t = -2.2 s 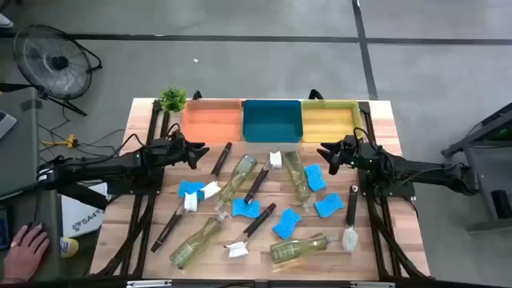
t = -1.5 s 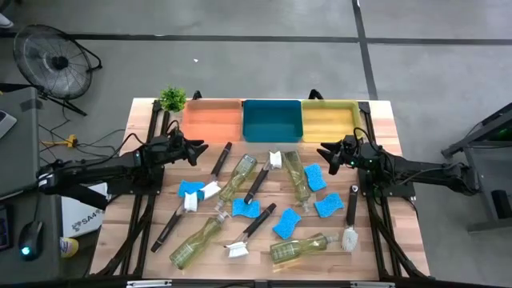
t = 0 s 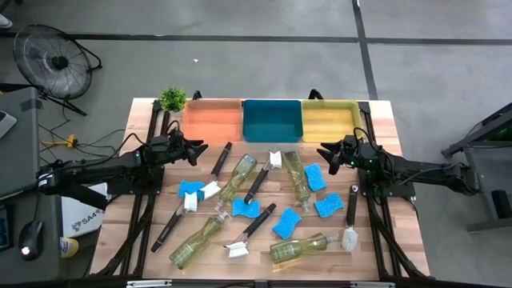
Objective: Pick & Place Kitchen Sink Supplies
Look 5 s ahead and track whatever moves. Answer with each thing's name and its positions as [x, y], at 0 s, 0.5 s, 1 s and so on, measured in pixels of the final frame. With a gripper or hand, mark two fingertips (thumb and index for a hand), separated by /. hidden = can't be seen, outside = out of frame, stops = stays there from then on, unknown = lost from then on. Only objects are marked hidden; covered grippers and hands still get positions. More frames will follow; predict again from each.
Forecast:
robot's right gripper: [316, 150]/[320, 145] [316, 150]/[320, 145] [316, 150]/[320, 145] [315, 155]/[318, 150] [326, 151]/[332, 148] [328, 164]/[336, 164] [322, 179]/[329, 177] [319, 184]/[326, 182] stops

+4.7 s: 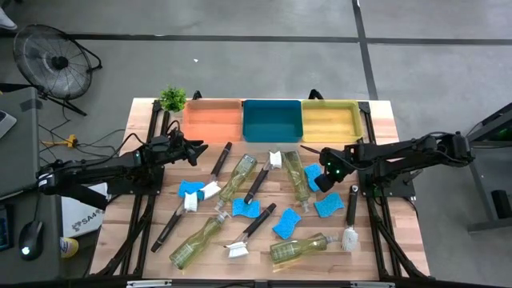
blue sponge: [315, 177] [315, 176] [316, 173] [323, 161] [336, 137] [346, 122] [354, 117] [359, 115] [360, 116] [358, 118] [354, 121]
human hand: outside outside outside outside outside [360, 286]/[375, 285] [357, 286]/[370, 282] [351, 285]/[362, 278] [347, 284]/[357, 276] [344, 285]/[353, 277] [340, 285]/[349, 277]
robot's right gripper: [321, 185]/[325, 182] [322, 185]/[324, 184] [323, 185]/[323, 184] [329, 170]/[329, 170] [346, 146]/[346, 146] [355, 131]/[355, 131] [364, 126]/[364, 126] [365, 127]/[365, 127] [364, 128]/[364, 128] [364, 129]/[364, 129] [355, 131]/[355, 131]

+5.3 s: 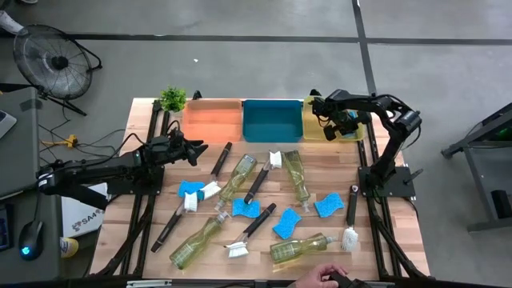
blue sponge: [329, 205] [329, 205] [329, 205] [329, 205] [329, 205] [329, 205] [329, 205] [329, 205] [329, 205] [329, 205] [330, 190]
human hand: [338, 284]/[346, 275] [341, 285]/[351, 280] [343, 286]/[356, 285] outside outside outside outside outside outside outside outside
robot's right gripper: [355, 131]/[355, 131] [352, 132]/[357, 129] [344, 131]/[351, 128] [329, 151]/[334, 146] [321, 178]/[322, 171] [329, 203]/[327, 196] [327, 212]/[324, 205] [323, 206]/[320, 200] [322, 208]/[318, 202] [320, 205]/[319, 204] [313, 193]/[313, 193]

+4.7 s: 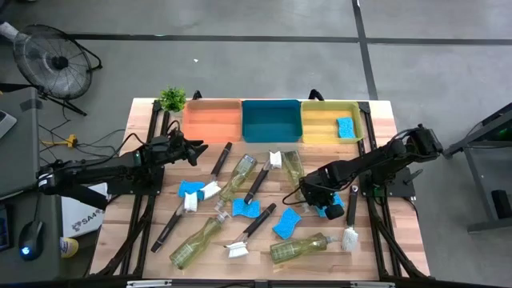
blue sponge: [329, 205] [331, 180] [334, 155] [336, 130] [338, 128] stops
human hand: outside outside outside outside outside [366, 271]/[373, 261] [368, 276]/[376, 266] [373, 284]/[380, 272] outside outside outside
robot's right gripper: [319, 204]/[319, 204] [312, 178]/[312, 177] [320, 142]/[320, 142] [331, 118]/[331, 118] [337, 114]/[337, 114] [340, 118]/[340, 118] [338, 119]/[342, 119] [329, 114]/[335, 114] [308, 147]/[311, 144] [313, 192]/[317, 188] [306, 191]/[311, 188]

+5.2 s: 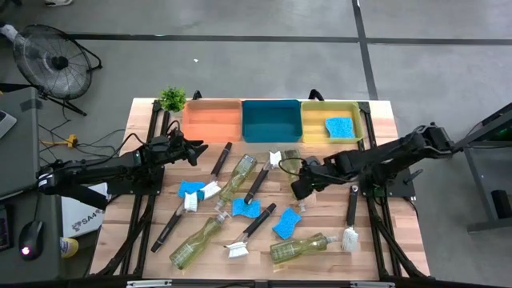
clear dish soap bottle: [294, 177] [294, 177] [294, 177] [296, 178] [300, 180] [305, 182] [301, 176] [301, 166] [298, 182] [296, 194] [296, 194]
robot's right gripper: [300, 190]/[308, 186] [294, 186]/[307, 181] [293, 190]/[306, 186] [295, 195]/[308, 191] [301, 199]/[311, 195] [306, 196]/[315, 193] [307, 191]/[315, 187] [311, 179]/[317, 174] [300, 155]/[303, 149] [316, 167]/[317, 161] [324, 194]/[324, 181]

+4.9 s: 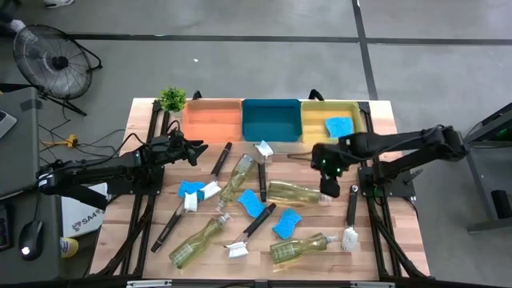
clear dish soap bottle: [296, 194] [296, 194] [296, 194] [296, 194] [296, 194] [296, 194] [298, 190] [303, 176] [305, 178] [307, 174] [294, 160]
robot's right gripper: [320, 188]/[322, 177] [328, 203]/[329, 187] [319, 202]/[320, 186] [314, 203]/[315, 184] [313, 206]/[313, 188] [312, 207]/[313, 193] [314, 204]/[317, 190] [314, 184]/[316, 169] [315, 188]/[317, 174] [320, 183]/[321, 168] [304, 160]/[304, 145]

